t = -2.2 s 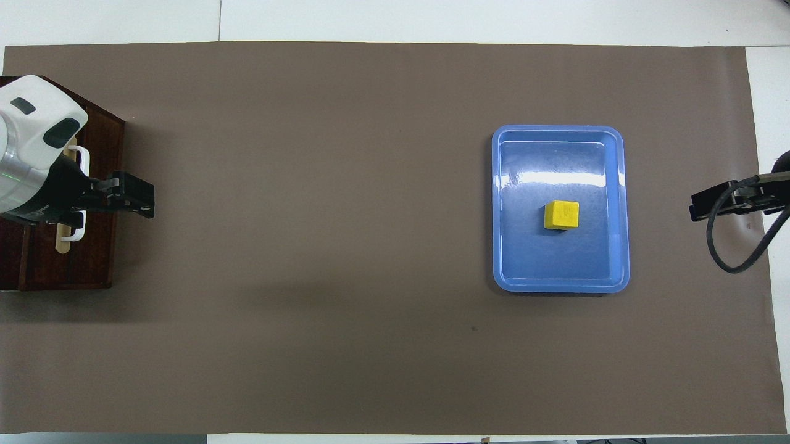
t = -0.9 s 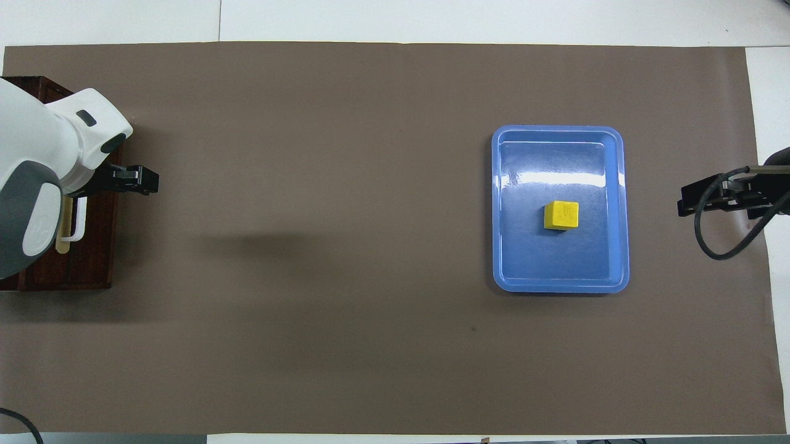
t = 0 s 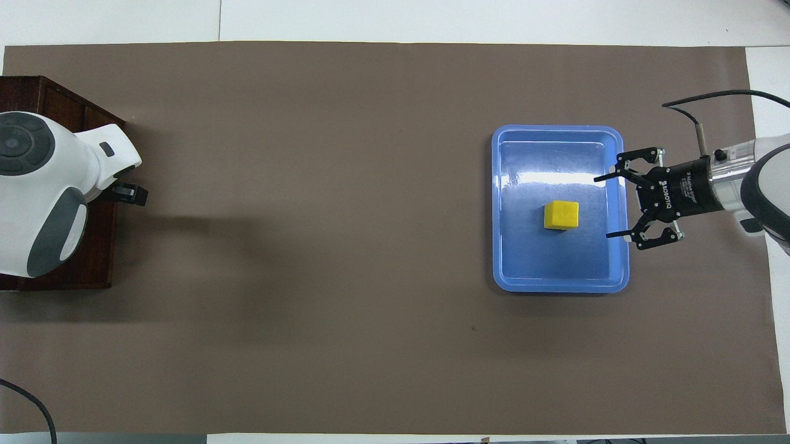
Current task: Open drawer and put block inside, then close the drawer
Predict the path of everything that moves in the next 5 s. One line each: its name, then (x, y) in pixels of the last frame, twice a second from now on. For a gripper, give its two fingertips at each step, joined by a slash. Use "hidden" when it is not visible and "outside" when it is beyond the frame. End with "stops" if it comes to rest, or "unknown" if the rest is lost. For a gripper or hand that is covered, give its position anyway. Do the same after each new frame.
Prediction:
yellow block: (562, 215) (562, 215) (562, 215) (562, 215) (561, 215) (558, 210) (522, 186) (405, 166) (389, 178) stops
wooden drawer with white handle: (20, 189) (36, 189) (70, 189) (96, 189) stops
robot's left gripper: (133, 196)/(78, 184) (166, 192)/(113, 180) (234, 200)/(183, 191) (232, 188)/(176, 187) (227, 174)/(176, 204) (256, 168)/(228, 219) (266, 163)/(254, 216) (305, 148)/(302, 201) (351, 148)/(355, 203) (373, 157)/(377, 209) (380, 165)/(382, 196)
robot's right gripper: (607, 232)/(596, 182) (579, 234)/(574, 189) (576, 227)/(573, 182) (570, 237)/(567, 194) (566, 232)/(564, 200) (562, 221)/(560, 195) (511, 175)/(509, 144) (407, 181)/(406, 148) (392, 196)/(392, 164) stops

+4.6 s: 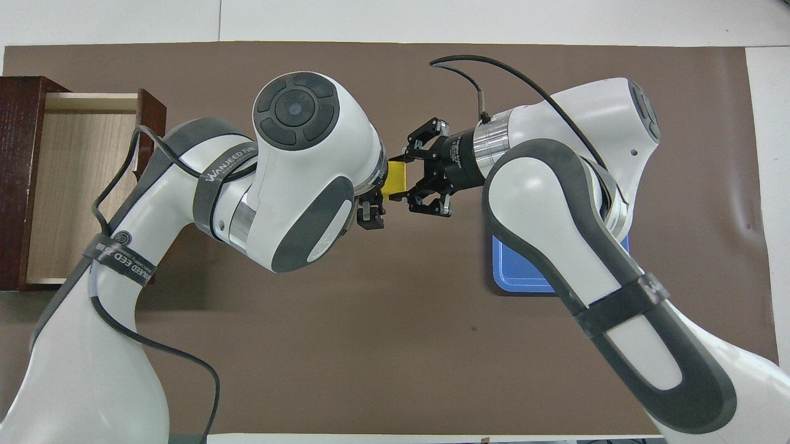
yellow block: (389, 180) (383, 179) (290, 161) (198, 142) (114, 137) (73, 176) (86, 200) (95, 207) (93, 210) (93, 211) hidden
wooden drawer with white handle: (96, 189) (96, 189) (96, 189) (96, 189) (96, 189) (96, 189) (96, 189) (96, 189) (95, 189) (70, 189) (20, 189)
robot's left gripper: (374, 156)/(379, 208) (380, 165)/(382, 196) (375, 161)/(377, 192) (286, 140)/(288, 172) (95, 120)/(96, 155) (74, 162)/(70, 193) (88, 186)/(87, 215) (84, 166)/(81, 219) (163, 164)/(164, 216) (100, 164)/(99, 214) (58, 161)/(54, 212)
robot's right gripper: (393, 195)/(393, 164) (394, 195)/(393, 164) (396, 194)/(396, 157) (419, 189)/(421, 135) (538, 171)/(535, 113) (612, 193)/(591, 139) (713, 198)/(664, 168) outside/(737, 190) outside/(756, 218) outside/(730, 214) outside/(725, 215)

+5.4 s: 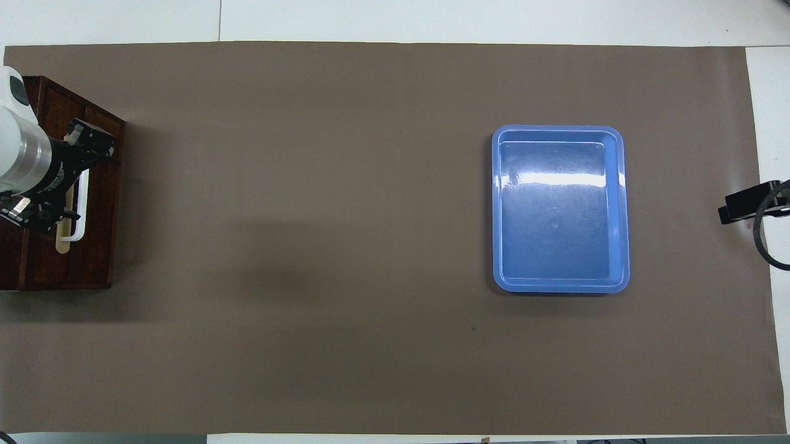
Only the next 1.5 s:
robot's left gripper: (111, 159)/(76, 209) (126, 209)/(62, 231) (130, 207)/(64, 218) (124, 207)/(57, 217)

